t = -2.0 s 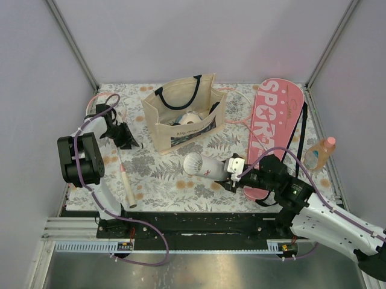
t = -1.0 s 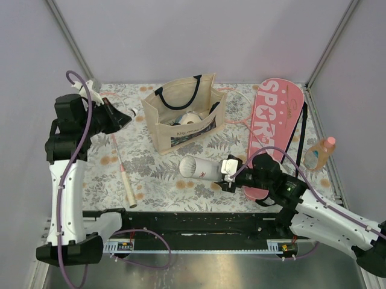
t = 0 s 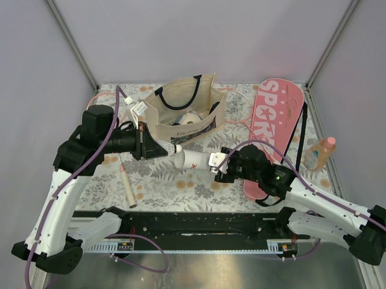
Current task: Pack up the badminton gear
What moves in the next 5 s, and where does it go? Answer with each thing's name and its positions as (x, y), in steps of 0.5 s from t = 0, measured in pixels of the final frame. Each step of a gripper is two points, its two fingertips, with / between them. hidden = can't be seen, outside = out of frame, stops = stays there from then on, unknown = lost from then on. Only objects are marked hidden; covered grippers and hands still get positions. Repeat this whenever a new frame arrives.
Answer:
white shuttlecock: (169, 148) (171, 149) (172, 149) hidden hidden hidden hidden hidden (206, 141) (210, 138) (212, 137)
white shuttlecock tube: (209, 161) (211, 160) (212, 158) (211, 159) (210, 160) (211, 159) (217, 157) (223, 155) (229, 153) (233, 152) (234, 151)
robot's left gripper: (168, 152)/(168, 152) (176, 157)/(176, 157) (172, 153)/(172, 153) (175, 153)/(175, 153) (185, 157)/(185, 157) (191, 159)/(191, 160) (179, 154)/(185, 157) (161, 147)/(169, 150) (162, 163)/(169, 164) (173, 174)/(179, 175) (177, 179)/(181, 180)
robot's right gripper: (217, 171)/(221, 154) (216, 170)/(221, 153) (217, 168)/(222, 152) (215, 169)/(220, 152) (213, 170)/(218, 153) (212, 171)/(216, 154) (214, 175)/(218, 159) (216, 173)/(221, 157) (224, 160)/(235, 145) (226, 159)/(237, 144) (227, 158)/(239, 144)

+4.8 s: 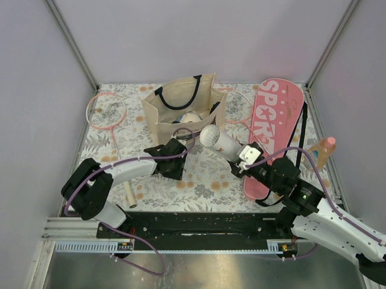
white shuttlecock: (212, 137) (213, 137) (203, 149) (191, 159) (184, 162) hidden hidden hidden hidden hidden hidden
white shuttlecock tube: (234, 151) (235, 151) (227, 158) (217, 163) (211, 165) stops
clear tube lid: hidden hidden (174, 160) (171, 159) (173, 160) (179, 162) (180, 162) (181, 165) (183, 166) (182, 164) (182, 162)
robot's left gripper: (176, 177)/(181, 178) (180, 179)/(180, 179) (177, 171)/(177, 171) (163, 146)/(163, 146) (175, 160)/(175, 160) (183, 164)/(183, 164) (186, 167)/(186, 167) (186, 169)/(187, 172) (181, 162)/(185, 167) (184, 161)/(187, 164) (185, 159)/(188, 162)
robot's right gripper: (227, 158)/(238, 144) (228, 158)/(239, 144) (222, 161)/(232, 146) (214, 175)/(218, 158) (213, 172)/(217, 156) (212, 174)/(215, 158) (211, 174)/(215, 157) (213, 175)/(216, 158) (212, 175)/(216, 158) (213, 176)/(217, 159) (215, 176)/(219, 160)

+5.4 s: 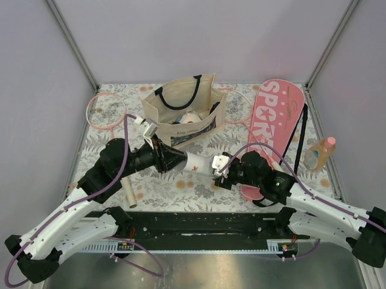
white shuttlecock tube: (212, 167) (218, 157) (230, 150) (224, 156) (210, 158) (199, 147) stops
clear tube lid: (182, 161) (191, 138) (231, 104) (252, 117) (248, 133) (236, 131) stops
robot's left gripper: (185, 154)/(188, 157) (154, 123)/(171, 139) (146, 139)/(167, 150) (131, 142)/(154, 148) (125, 141)/(150, 146) (126, 143)/(150, 147) (140, 143)/(162, 152) (149, 145)/(169, 156) (149, 145)/(169, 156) (147, 144)/(168, 155) (153, 144)/(172, 154)
robot's right gripper: (212, 179)/(217, 162) (212, 172)/(218, 155) (219, 145)/(234, 142) (220, 148)/(230, 156) (209, 149)/(214, 162) (207, 139)/(211, 154) (237, 127)/(251, 133) (252, 127)/(265, 128) (250, 135)/(259, 134) (253, 138)/(256, 138) (257, 129)/(258, 129)

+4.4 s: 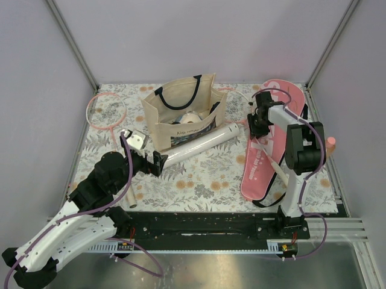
pink badminton racket: (256, 138) (256, 134) (259, 126) (262, 116) (258, 114) (259, 110) (276, 112) (273, 107) (270, 106) (272, 100) (275, 97)
robot's left gripper: (147, 144)/(168, 155) (151, 145)/(170, 154) (174, 147)/(190, 155) (211, 160)/(225, 170) (222, 165)/(235, 176) (229, 170)/(232, 172) (236, 169)/(239, 171) (229, 168)/(232, 169) (225, 164)/(228, 164) (222, 163)/(225, 163) (205, 159)/(215, 164)
robot's right gripper: (252, 138)/(257, 138) (256, 132)/(257, 132) (260, 127)/(261, 127) (258, 124)/(259, 125) (254, 121)/(254, 122) (253, 120)/(254, 121) (249, 115)/(252, 118) (254, 105)/(254, 107) (257, 103)/(256, 105) (260, 102)/(260, 102) (269, 88)/(269, 88)

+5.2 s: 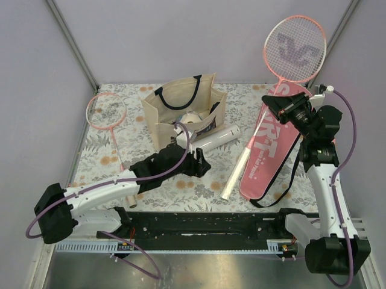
pink badminton racket: (277, 95) (287, 98) (291, 102) (294, 103) (297, 101) (301, 101) (305, 101) (307, 102) (307, 102) (306, 110) (304, 128)
pink racket cover: (277, 135) (277, 135) (277, 135) (277, 135) (272, 137) (269, 135) (268, 134) (268, 134) (268, 134) (268, 133) (268, 131)
robot's left gripper: (198, 162)/(210, 166) (218, 171)/(229, 175) (233, 179)/(244, 184) (240, 181)/(246, 183) (233, 183)/(233, 183) (225, 176)/(225, 176) (228, 173)/(236, 177) (240, 181)/(247, 188) (245, 185)/(245, 185) (242, 180)/(242, 180) (240, 175)/(240, 175)
robot's right gripper: (264, 97)/(264, 97) (272, 106)/(272, 106) (274, 111)/(274, 111) (276, 114)/(276, 114) (279, 111)/(279, 111) (282, 107)/(282, 107) (284, 114)/(284, 114) (285, 115)/(285, 115) (285, 115)/(285, 115) (283, 112)/(283, 112) (291, 133)/(291, 133)

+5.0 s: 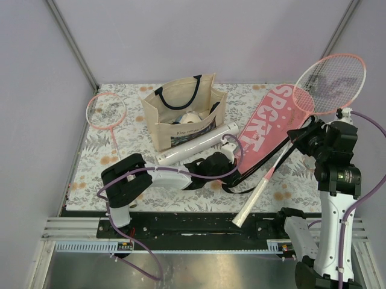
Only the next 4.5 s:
pink badminton racket: (305, 126) (299, 151) (292, 169) (288, 175) (285, 175) (279, 176) (279, 176) (282, 176) (282, 176) (280, 170)
pink racket cover: (268, 131) (269, 130) (269, 129) (269, 129) (269, 128) (269, 128) (271, 126) (273, 123) stops
robot's left gripper: (240, 175)/(240, 175) (240, 174)/(240, 174) (239, 171)/(239, 171) (240, 168)/(240, 168) (240, 167)/(240, 167) (240, 166)/(240, 166) (240, 165)/(240, 165) (244, 156)/(244, 156) (241, 151)/(241, 151) (243, 151)/(243, 151)
robot's right gripper: (290, 132)/(291, 132) (288, 155)/(288, 155) (282, 171)/(282, 171) (278, 176)/(278, 176) (277, 176)/(277, 176) (270, 175)/(270, 175) (272, 172)/(272, 172) (273, 175)/(273, 175) (275, 176)/(275, 176) (270, 168)/(270, 168)

